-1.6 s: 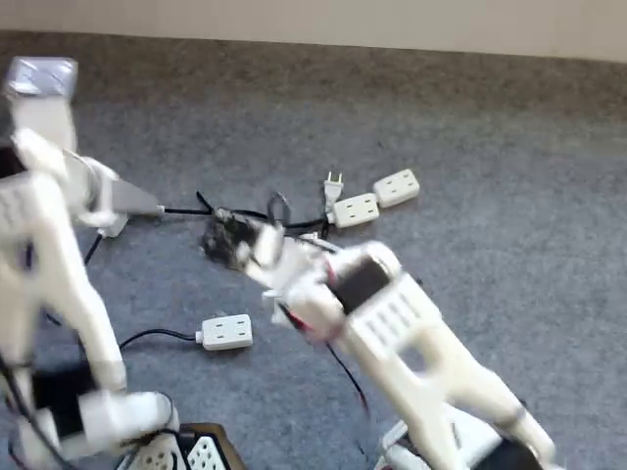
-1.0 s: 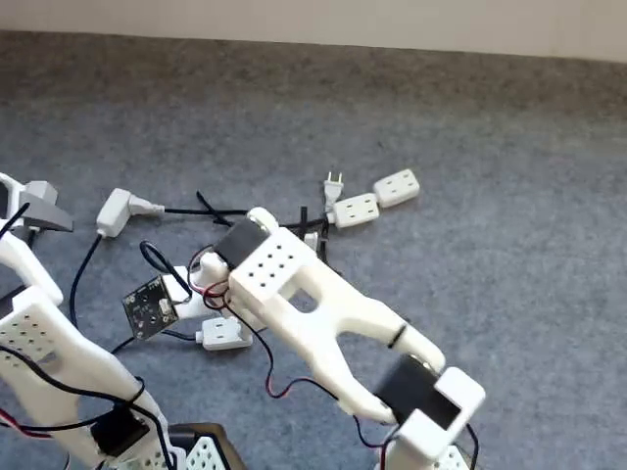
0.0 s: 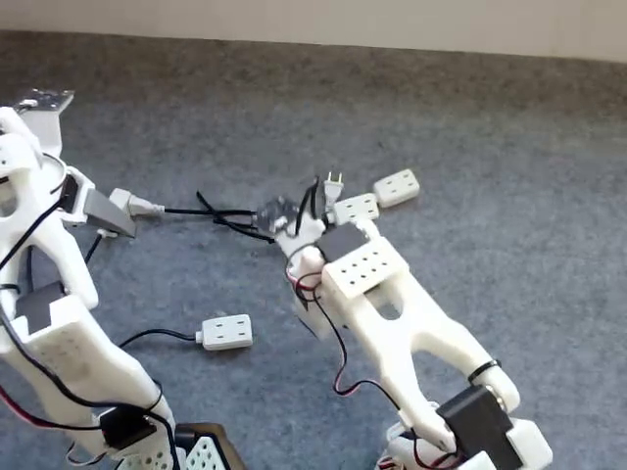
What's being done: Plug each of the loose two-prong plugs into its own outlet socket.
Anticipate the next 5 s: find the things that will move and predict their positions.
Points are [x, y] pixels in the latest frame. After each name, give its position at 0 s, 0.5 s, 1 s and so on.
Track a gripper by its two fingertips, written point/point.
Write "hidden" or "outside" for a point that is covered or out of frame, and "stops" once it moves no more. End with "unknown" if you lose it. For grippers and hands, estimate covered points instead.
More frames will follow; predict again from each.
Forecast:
white two-prong plug with black cord: hidden hidden hidden hidden hidden hidden hidden hidden [261, 305] [263, 297] [265, 288]
left gripper: [134, 235]/[131, 227] [106, 234]/[103, 226] [77, 233]/[75, 226] [55, 231]/[53, 224] [62, 226]/[60, 219] [69, 220]/[66, 214] [111, 235]/[108, 228] [176, 263]/[173, 255] [242, 290]/[238, 282] [258, 301]/[255, 294] [259, 301]/[256, 296]
right gripper: [315, 338]/[327, 323] [324, 356]/[336, 341] [332, 375]/[344, 359] [337, 385]/[349, 370] [325, 363]/[338, 347] [314, 340]/[327, 325] [299, 328]/[311, 314] [281, 324]/[293, 309] [263, 319]/[275, 304] [262, 309]/[274, 295] [266, 304]/[279, 289]

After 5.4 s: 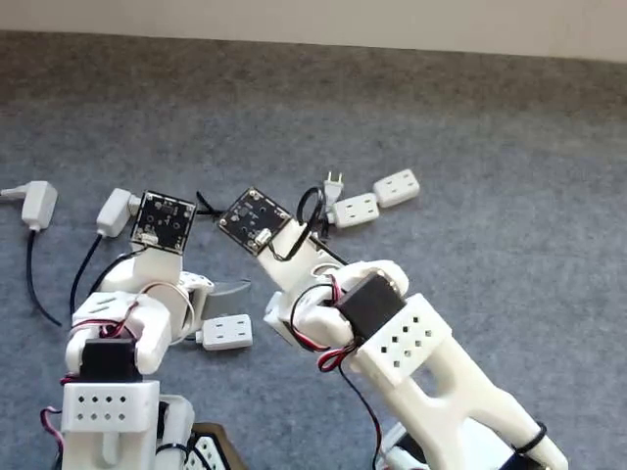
white two-prong plug with black cord: hidden hidden hidden [259, 317] [237, 324] stops
left gripper: [251, 285]/[248, 280] [275, 307]/[272, 302] [217, 258]/[214, 252] [110, 200]/[107, 193] [34, 232]/[32, 225] [32, 245]/[30, 237] stops
right gripper: [272, 319]/[285, 304] [268, 328]/[280, 311] [271, 329]/[283, 312] [258, 327]/[266, 309] [239, 334]/[242, 314] [241, 337]/[243, 315] [238, 337]/[240, 315] stops

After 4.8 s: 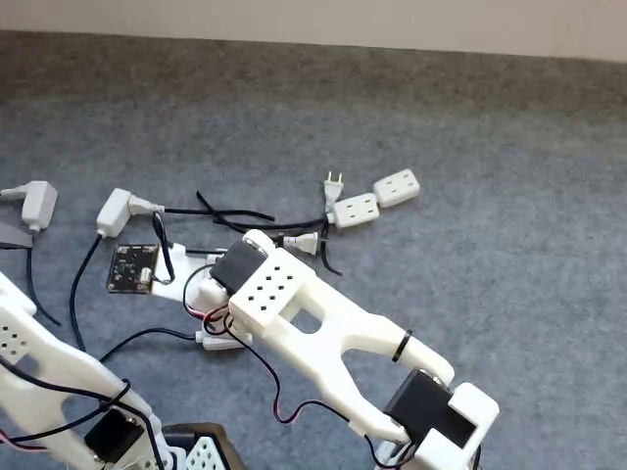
white outlet socket with black cord: [225, 332] [225, 332] [228, 331] [233, 330] [233, 330] [233, 330] [233, 330] [233, 330] [233, 330] [232, 328] [198, 296]
white two-prong plug with black cord: [235, 325] [235, 325] [239, 324] [246, 323] [247, 322] [247, 322] [247, 322] [247, 322] [247, 322] [245, 319] [243, 315]
left gripper: [32, 245]/[30, 237] [32, 245]/[30, 237] [32, 245]/[30, 237] [32, 245]/[30, 237] [46, 235]/[44, 227] [77, 235]/[75, 226] [150, 293]/[149, 280] [211, 347]/[212, 324] [230, 371]/[228, 322] [239, 361]/[228, 314] [204, 315]/[191, 284]
right gripper: [234, 336]/[237, 314] [235, 337]/[238, 315] [239, 336]/[242, 314] [246, 337]/[248, 313] [243, 323]/[249, 294] [256, 309]/[268, 279] [344, 325]/[364, 302] [417, 347]/[442, 332] [422, 379]/[444, 367] [421, 384]/[443, 372] [420, 384]/[442, 373]

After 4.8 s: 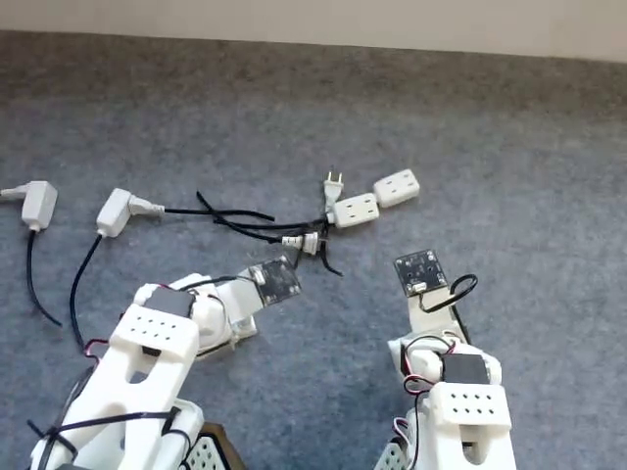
white outlet socket with black cord: [230, 325] [150, 252] [86, 194] hidden hidden [84, 196] [84, 196] [84, 196] hidden hidden hidden
white two-prong plug with black cord: [243, 315] hidden hidden hidden hidden [84, 170] [84, 170] [84, 170] hidden hidden hidden
white outlet socket with black cord: [355, 211] [355, 211] [355, 211] [355, 211] [355, 211] [355, 211] [353, 208] [316, 185] [228, 140] [181, 149] [199, 239]
white outlet socket with black cord: [396, 188] [396, 188] [396, 188] [396, 188] [396, 188] [396, 188] [394, 186] [390, 181] [387, 177] stops
white two-prong plug with black cord: [302, 242] [302, 242] [302, 242] [302, 242] [302, 242] [302, 242] [301, 243] [300, 248] [301, 253] stops
left gripper: [234, 346]/[224, 311] [159, 269]/[141, 242] [107, 203]/[80, 181] [148, 181]/[115, 156] [189, 158]/[150, 131] [283, 164]/[260, 133] [350, 221]/[341, 189] [319, 206]/[307, 175] [233, 159]/[217, 129] [188, 168]/[171, 138] [202, 260]/[191, 227]
right gripper: [421, 384]/[443, 372] [419, 385]/[441, 374] [417, 387]/[439, 375] [418, 387]/[439, 375] [418, 387]/[440, 375] [427, 384]/[449, 376] [437, 382]/[460, 379] [437, 381]/[460, 378] [436, 379]/[459, 376] [434, 378]/[457, 375] [431, 378]/[454, 373]

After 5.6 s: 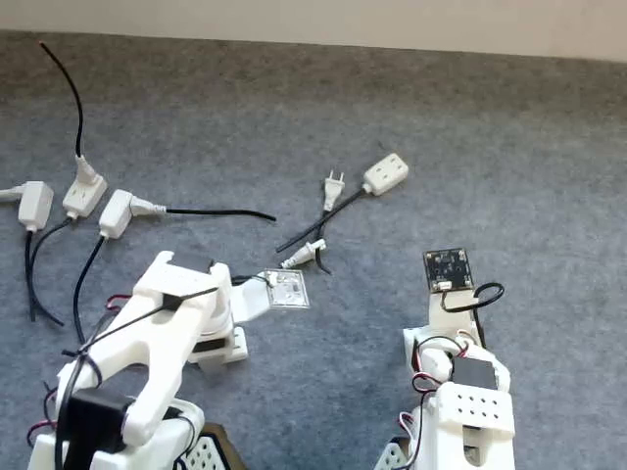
white two-prong plug with black cord: [302, 256] [302, 256] [302, 256] [302, 256] [301, 255] [300, 253] [302, 247] [306, 247] [309, 247] [315, 248] [331, 255]
left gripper: [219, 370]/[215, 334] [207, 311]/[199, 281] [195, 253]/[182, 228] [191, 241]/[179, 220] [188, 241]/[178, 223] [188, 241]/[178, 223] [188, 241]/[178, 223] [189, 241]/[179, 223] [190, 241]/[180, 223] stops
right gripper: [427, 378]/[451, 372] [410, 349]/[440, 338] [393, 321]/[429, 304] [336, 289]/[371, 282] [282, 263]/[316, 266] [287, 260]/[317, 265] [292, 248]/[316, 258] [296, 246]/[317, 257] [301, 243]/[318, 256] [308, 244]/[323, 254] [321, 260]/[340, 254]

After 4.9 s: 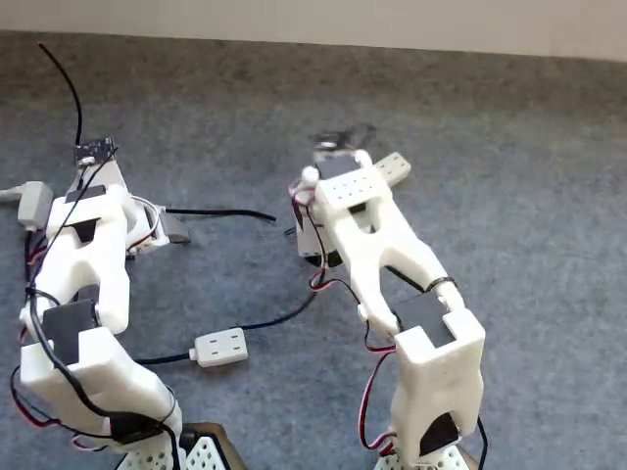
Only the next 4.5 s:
white two-prong plug with black cord: [329, 253] [338, 266] [325, 286] [313, 306] [300, 325] hidden [297, 376] stops
left gripper: [190, 241]/[180, 223] [207, 255]/[197, 237] [233, 273]/[225, 259] [258, 290]/[252, 280] [284, 308]/[280, 302] [292, 308]/[288, 302] [274, 288]/[270, 283] [256, 271]/[252, 265] [251, 266]/[248, 260] [248, 262]/[245, 257]
right gripper: [319, 257]/[339, 253] [329, 272]/[346, 260] [317, 293]/[333, 280] [306, 313]/[320, 300] [294, 334]/[307, 319] [292, 328]/[308, 309] [305, 340]/[322, 315] [311, 359]/[326, 332] [306, 381]/[320, 353] [302, 398]/[315, 370]

